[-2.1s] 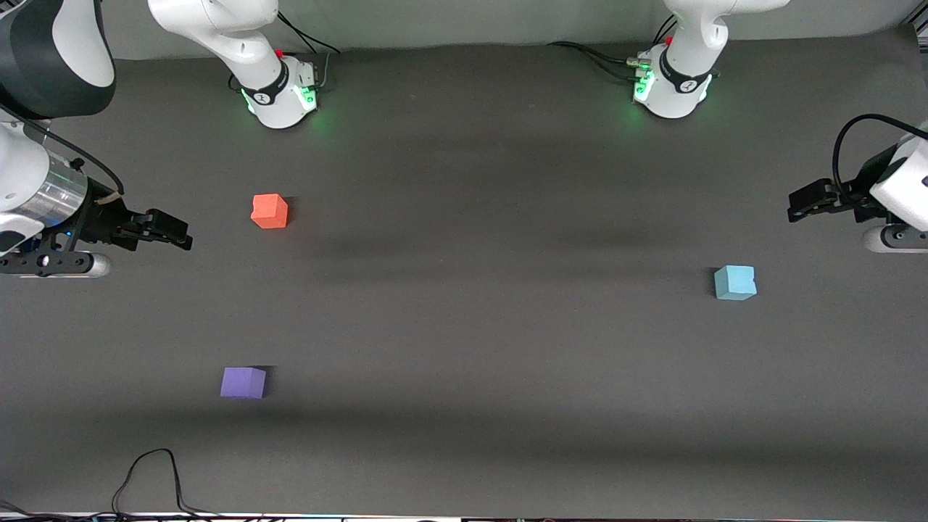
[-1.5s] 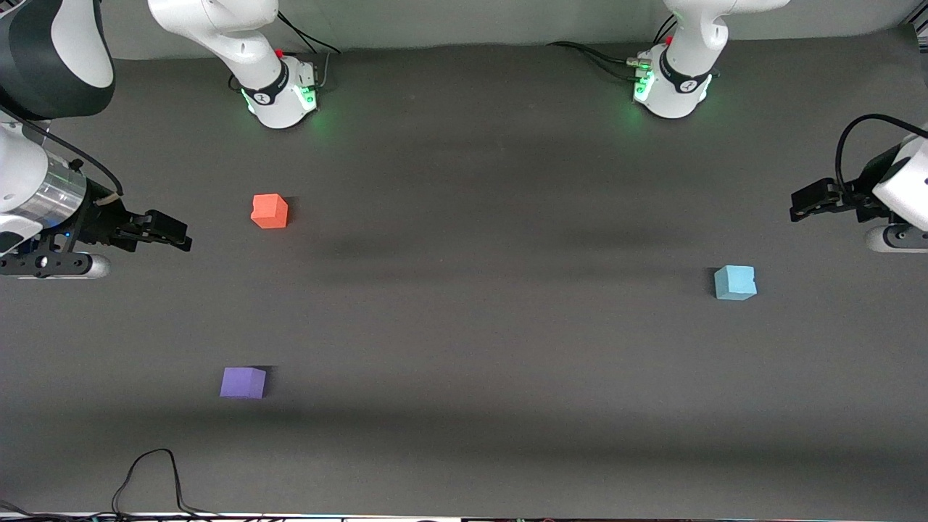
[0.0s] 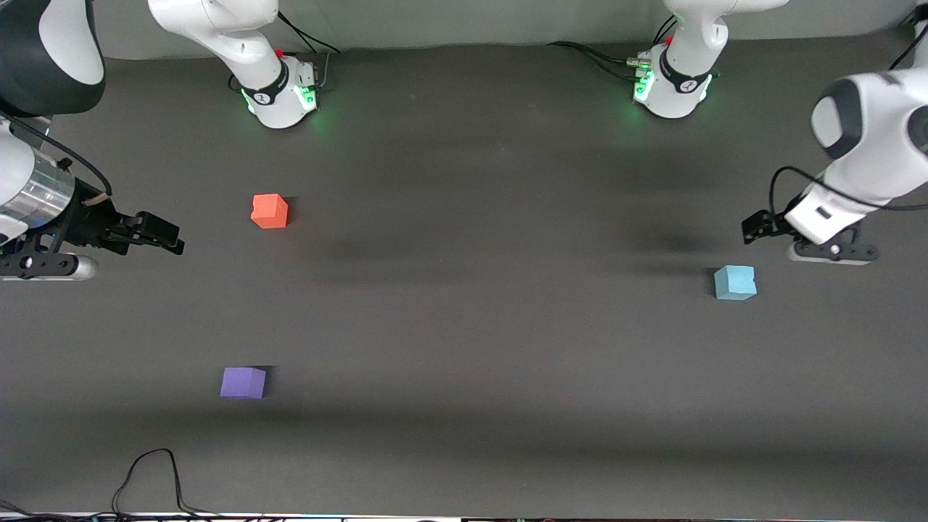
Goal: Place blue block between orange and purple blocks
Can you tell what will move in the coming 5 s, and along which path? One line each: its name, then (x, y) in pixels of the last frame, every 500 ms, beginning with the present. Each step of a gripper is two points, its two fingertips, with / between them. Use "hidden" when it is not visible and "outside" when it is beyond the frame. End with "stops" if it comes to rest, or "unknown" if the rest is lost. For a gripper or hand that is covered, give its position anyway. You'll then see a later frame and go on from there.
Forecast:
light blue block: (735, 283) (735, 283) (735, 283) (740, 280) (774, 259) (750, 244) hidden (442, 246) hidden hidden (442, 252)
robot's left gripper: (747, 242)/(793, 244) (722, 275)/(764, 279) (713, 284)/(752, 288) (723, 291)/(747, 293) (762, 269)/(788, 271) (673, 248)/(702, 246) (491, 238)/(516, 233) (428, 239)/(449, 236) (426, 252)/(449, 248) (419, 255)/(457, 249) (515, 282)/(563, 270)
robot's right gripper: (129, 249)/(180, 249) (131, 247)/(181, 247) (132, 247)/(182, 246) (135, 245)/(186, 243) (134, 245)/(184, 243) (130, 244)/(180, 243) (134, 245)/(184, 243) (140, 249)/(189, 247) (146, 256)/(194, 254) (145, 256)/(194, 254) (173, 252)/(222, 248)

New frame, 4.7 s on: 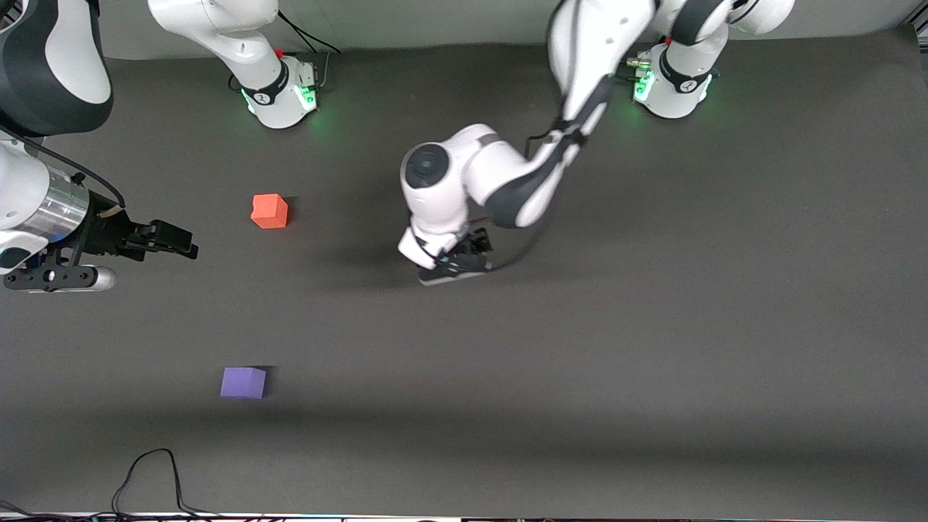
light blue block: hidden (442, 252) (442, 252) (442, 252) (442, 252) (442, 252) (442, 252) (442, 252) (442, 257) (422, 247) (366, 222)
robot's left gripper: (436, 267)/(476, 258) (613, 274)/(665, 264) (764, 243)/(822, 240) (786, 218)/(846, 216) (788, 219)/(849, 218) (786, 220)/(847, 218) stops
robot's right gripper: (146, 255)/(195, 253) (217, 240)/(266, 236) (359, 178)/(409, 171) (399, 179)/(446, 171) (416, 217)/(458, 211) (419, 236)/(457, 231) (423, 248)/(459, 244) (424, 251)/(458, 247) (430, 255)/(452, 252) (412, 244)/(438, 241) (357, 212)/(390, 210)

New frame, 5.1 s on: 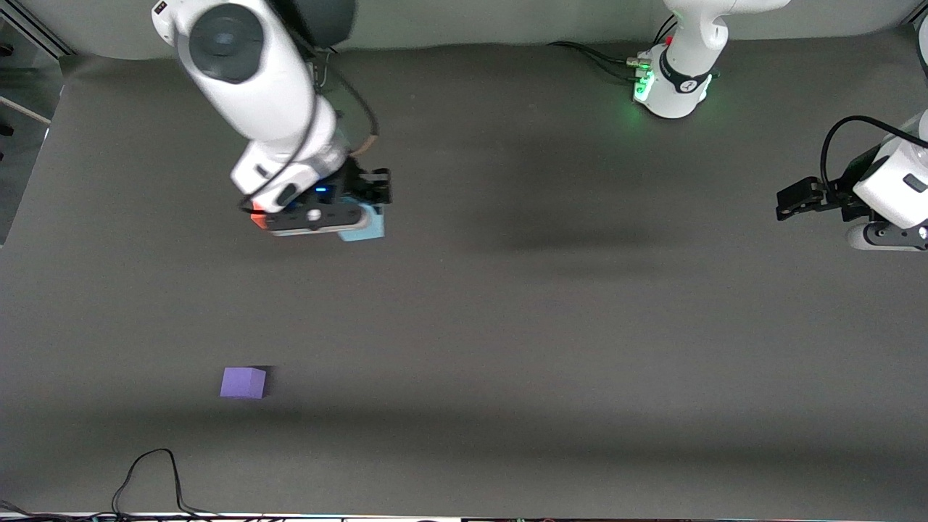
light blue block: (358, 219) (199, 223) (128, 227) (176, 257) (228, 280) (249, 291) (257, 296) stops
robot's right gripper: (345, 212)/(378, 210) (189, 217)/(221, 214) (121, 222)/(152, 219) (160, 252)/(188, 250) (222, 275)/(246, 273) (239, 289)/(262, 287) (247, 295)/(268, 291) (249, 295)/(270, 293) (244, 295)/(274, 293) (223, 299)/(260, 295) (178, 286)/(222, 277)

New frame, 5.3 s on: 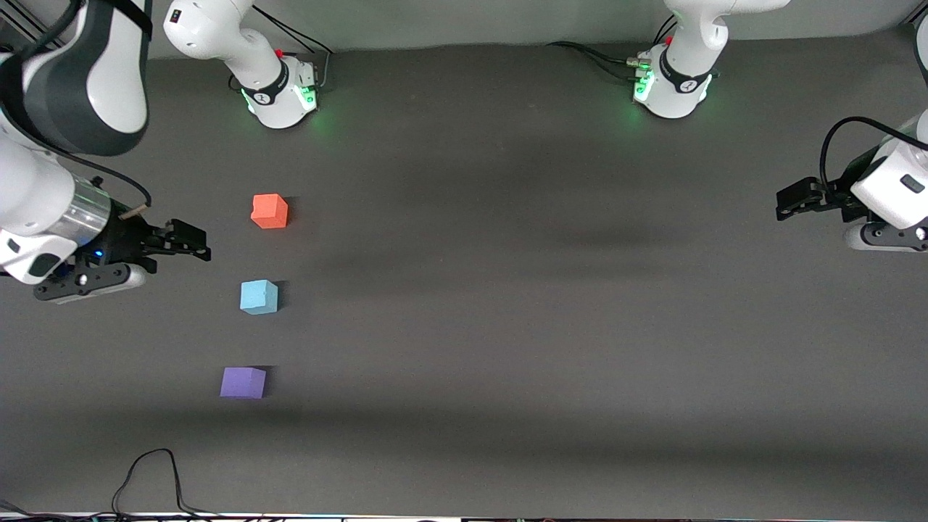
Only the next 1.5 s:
robot's right gripper: (158, 267)/(207, 256) (130, 251)/(183, 239) (119, 246)/(171, 234) (127, 229)/(177, 216)

